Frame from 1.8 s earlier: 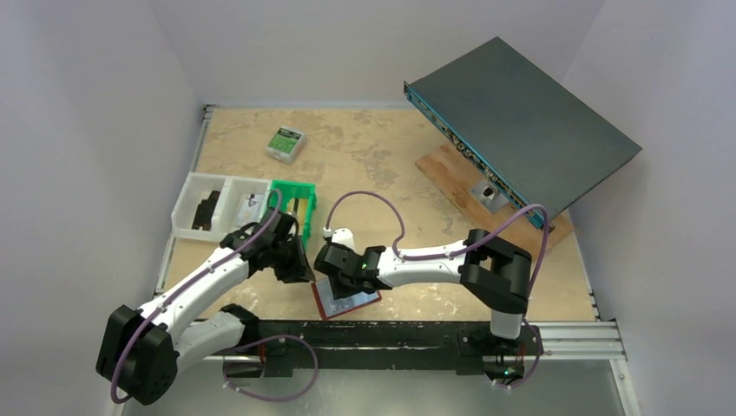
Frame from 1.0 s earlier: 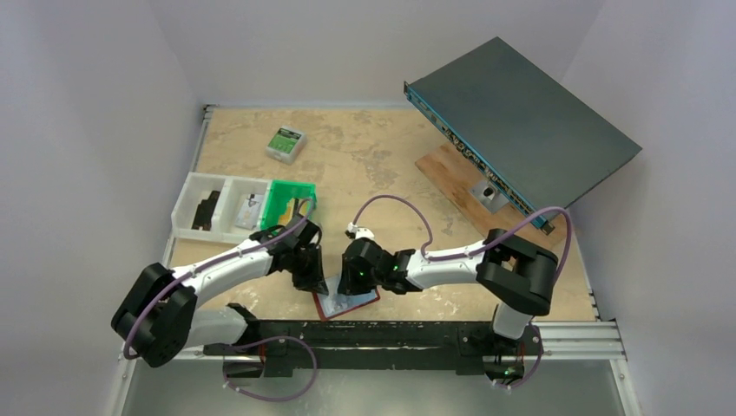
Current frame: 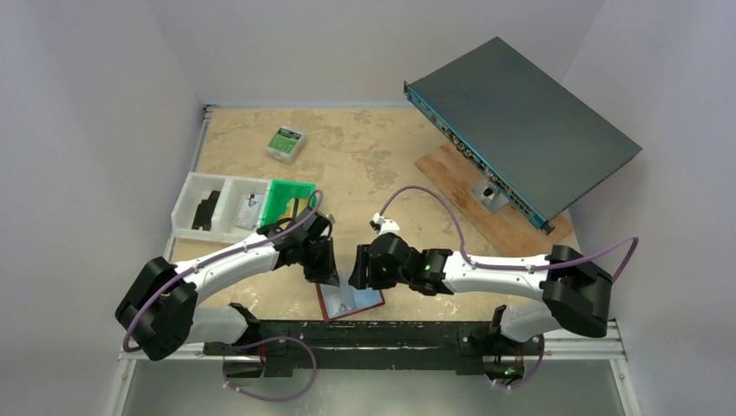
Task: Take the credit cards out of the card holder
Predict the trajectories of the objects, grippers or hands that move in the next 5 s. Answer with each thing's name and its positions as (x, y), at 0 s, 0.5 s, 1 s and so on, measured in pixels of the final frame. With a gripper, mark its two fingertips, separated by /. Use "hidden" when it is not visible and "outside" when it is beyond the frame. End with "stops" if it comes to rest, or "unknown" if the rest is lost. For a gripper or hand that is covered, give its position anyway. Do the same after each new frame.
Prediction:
robot's left gripper: (340, 284)/(340, 284) (364, 285)/(364, 285) (342, 270)/(342, 270) (320, 294)/(320, 294) (326, 292)/(326, 292) stops
robot's right gripper: (351, 281)/(365, 280) (368, 270)/(383, 270) (359, 276)/(373, 274) (340, 290)/(350, 288) (340, 291)/(348, 290) (342, 292)/(350, 291) (346, 290)/(353, 290) (351, 290)/(354, 291) (356, 291)/(356, 291) stops

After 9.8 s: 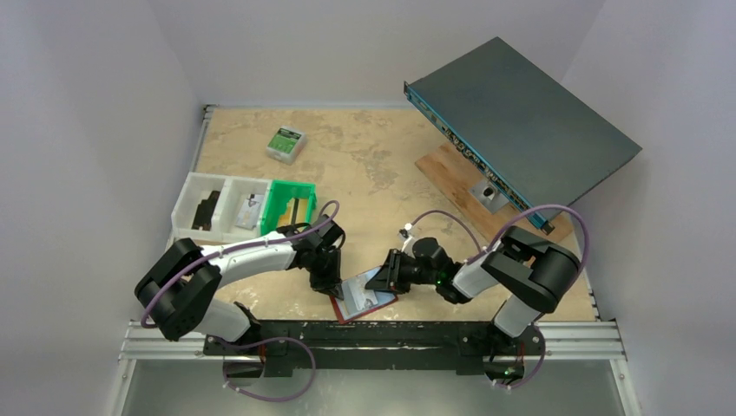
silver credit card: (362, 294) (362, 294) (373, 288) (374, 273) (369, 253) (361, 247) (355, 246) (313, 219) hidden hidden hidden
robot's left gripper: (341, 296)/(341, 296) (341, 296)/(341, 296) (341, 296)/(341, 296) (339, 278)/(344, 277) (340, 260)/(351, 255) (353, 254)/(359, 249) (358, 248)/(358, 248) (314, 225)/(314, 225) (242, 203)/(242, 203) (239, 201)/(239, 201) (245, 206)/(245, 206)
robot's right gripper: (367, 287)/(370, 288) (366, 289)/(366, 289) (379, 280)/(379, 280) (378, 267)/(378, 267) (373, 249)/(373, 249) (363, 243)/(363, 243) (362, 242)/(362, 242) (361, 237)/(374, 243) (366, 245)/(382, 248) stops

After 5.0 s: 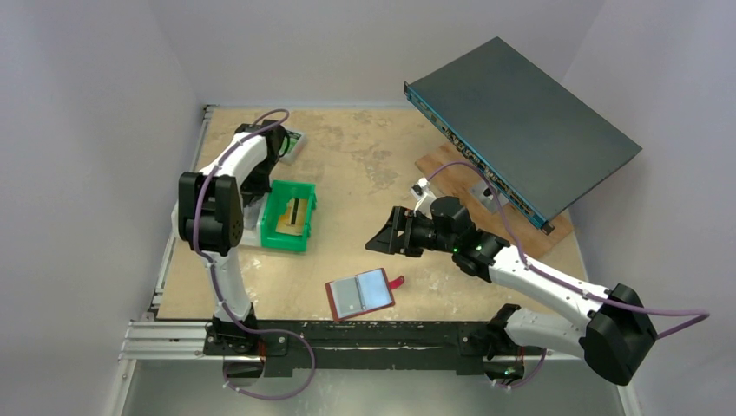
robot's left gripper: (245, 206)/(245, 206) (245, 207)/(246, 207) (248, 200)/(253, 199) (288, 238)/(301, 235) (296, 268)/(308, 263) (303, 270)/(314, 266) (318, 280)/(323, 279) (336, 291)/(336, 291) (341, 289)/(341, 289) (350, 285)/(350, 285) (366, 284)/(366, 284)
robot's right gripper: (367, 245)/(384, 247) (368, 244)/(385, 246) (372, 247)/(392, 249) (351, 274)/(371, 270) (339, 294)/(358, 288) (344, 291)/(357, 288) (347, 290)/(348, 289) (349, 290)/(351, 290) (349, 287)/(355, 286) (360, 279)/(368, 279) (369, 275)/(378, 275)

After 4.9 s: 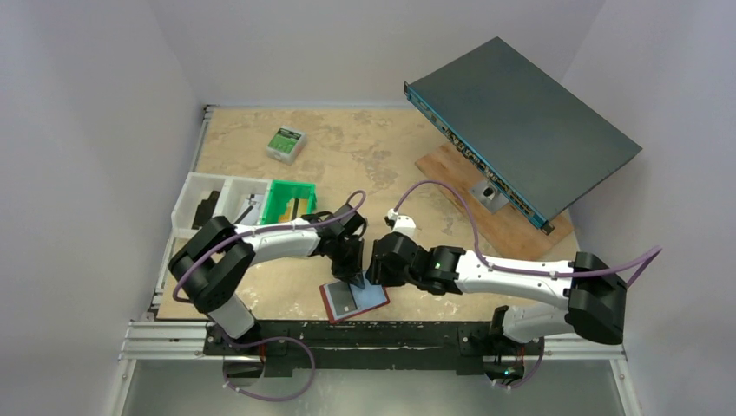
black credit card: (342, 298) (343, 297) (344, 296) (346, 296) (349, 296) (349, 296) (349, 296) (350, 296) (353, 296) stops
robot's left gripper: (363, 285)/(363, 285) (358, 276)/(358, 276) (328, 295)/(328, 295) (334, 295)/(334, 295) (342, 295)/(342, 295) (342, 294)/(342, 294) (332, 296)/(332, 296) (335, 298)/(335, 298) stops
robot's right gripper: (368, 275)/(376, 275) (361, 282)/(370, 281) (348, 293)/(357, 292) (347, 292)/(355, 291) (348, 292)/(356, 292) (353, 290)/(359, 291) (353, 291)/(358, 292) (353, 291)/(358, 292) (358, 292)/(360, 293) (362, 292)/(364, 294) (366, 294)/(366, 295)

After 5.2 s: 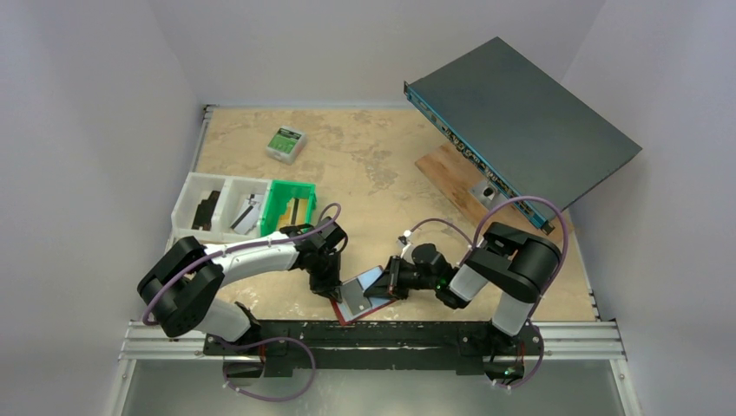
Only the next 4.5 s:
black credit card: (357, 296) (362, 293) (362, 293) (365, 292) (379, 284) (378, 277) (368, 259) (363, 251) stops
robot's left gripper: (339, 301)/(339, 301) (340, 300)/(340, 300) (340, 300)/(340, 300) (340, 300)/(340, 300) (340, 300)/(340, 300) (339, 276)/(347, 275) (343, 264)/(356, 258) (356, 256)/(359, 253) stops
robot's right gripper: (366, 294)/(366, 294) (374, 291)/(374, 291) (367, 289)/(371, 291) (370, 289)/(370, 289) (385, 281)/(385, 281) (384, 273)/(384, 273) (376, 257)/(376, 257) (366, 248)/(366, 248) (368, 246)/(368, 246) (362, 247)/(371, 254)

